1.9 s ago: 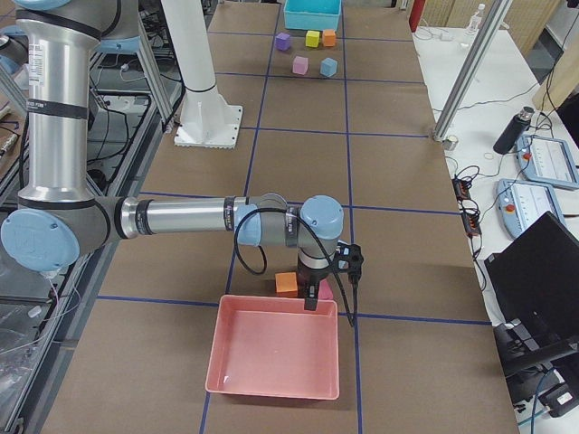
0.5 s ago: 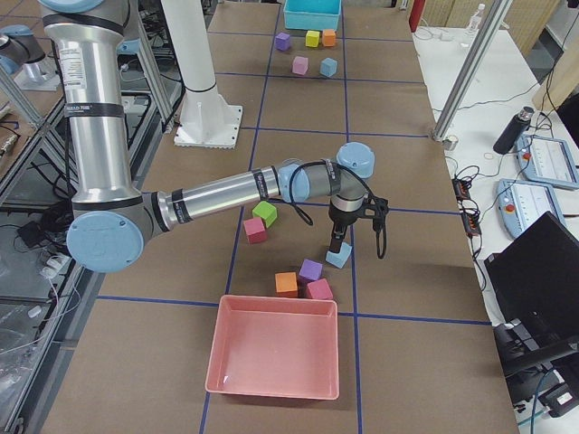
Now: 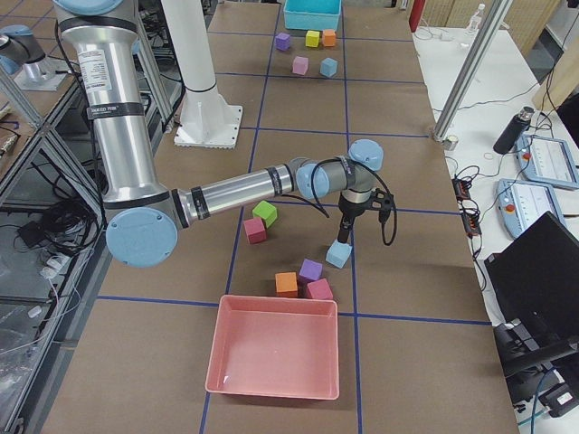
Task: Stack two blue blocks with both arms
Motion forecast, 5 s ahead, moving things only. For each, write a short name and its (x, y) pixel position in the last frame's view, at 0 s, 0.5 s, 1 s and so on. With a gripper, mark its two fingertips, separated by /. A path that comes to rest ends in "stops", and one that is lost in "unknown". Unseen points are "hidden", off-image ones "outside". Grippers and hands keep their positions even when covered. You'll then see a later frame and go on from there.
light blue block: (338, 254) (338, 254) (338, 254) (338, 255) (338, 255) (340, 245) (345, 223) (349, 200) (338, 173) (323, 146) (310, 122)
robot's right gripper: (348, 219)/(342, 242) (352, 227)/(345, 249) (347, 236)/(340, 257) (342, 242)/(335, 262) (339, 244)/(332, 264) (338, 249)/(332, 270) (339, 246)/(335, 260) (349, 205)/(348, 219) (337, 152)/(337, 163) (317, 124)/(316, 132) (309, 122)/(308, 130)

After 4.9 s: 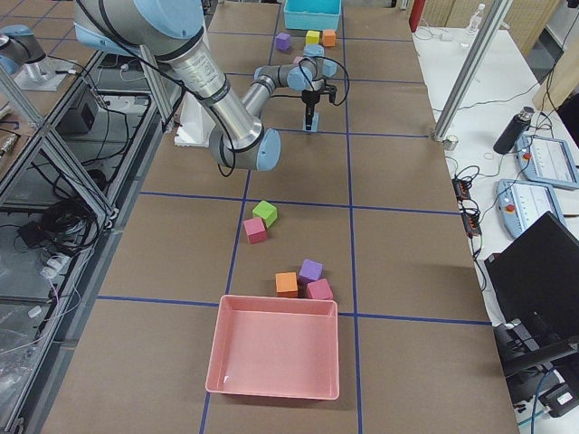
robot's left gripper: outside outside outside outside outside outside outside/(336, 3) (341, 15)/(335, 21) (337, 39)/(330, 47) (334, 58)/(326, 66) (333, 61)/(325, 69)
robot's right gripper: (309, 122)/(308, 130) (309, 124)/(308, 132) (310, 125)/(309, 133) (311, 118)/(311, 130) (329, 102)/(329, 116) (339, 127)/(341, 142) (351, 166)/(356, 185) (330, 236)/(340, 262) (298, 276)/(306, 307) (295, 280)/(301, 311) (294, 280)/(301, 311)

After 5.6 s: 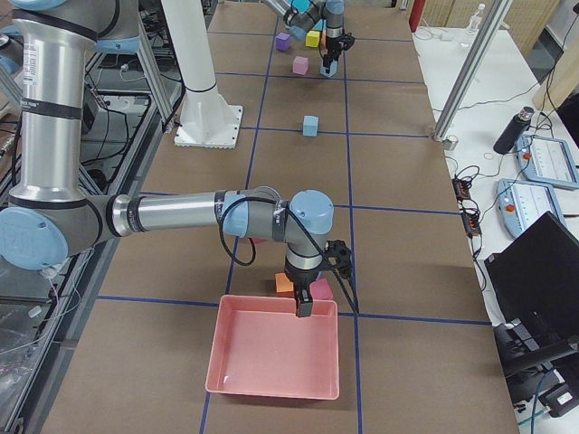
light blue block: (328, 67) (328, 68) (327, 69) (321, 80) (315, 92) (310, 104) (311, 111) stops
robot's left gripper: (334, 66)/(327, 74) (333, 68)/(326, 75) (330, 72)/(326, 76) (332, 82)/(330, 86) (323, 90)/(322, 96) (314, 105)/(315, 113) (316, 110)/(316, 118) (315, 111)/(316, 118) (315, 110)/(315, 119) (315, 104)/(315, 116) (321, 79)/(319, 90)

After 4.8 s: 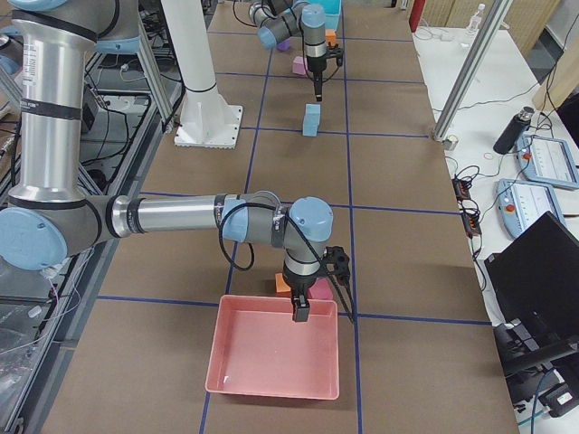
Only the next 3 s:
robot's left gripper: (319, 89)/(318, 101) (327, 58)/(322, 69) (336, 17)/(330, 26) outside outside stops
robot's right gripper: (292, 285)/(297, 317) (291, 287)/(295, 318) (296, 282)/(296, 314) (303, 280)/(302, 312) stops

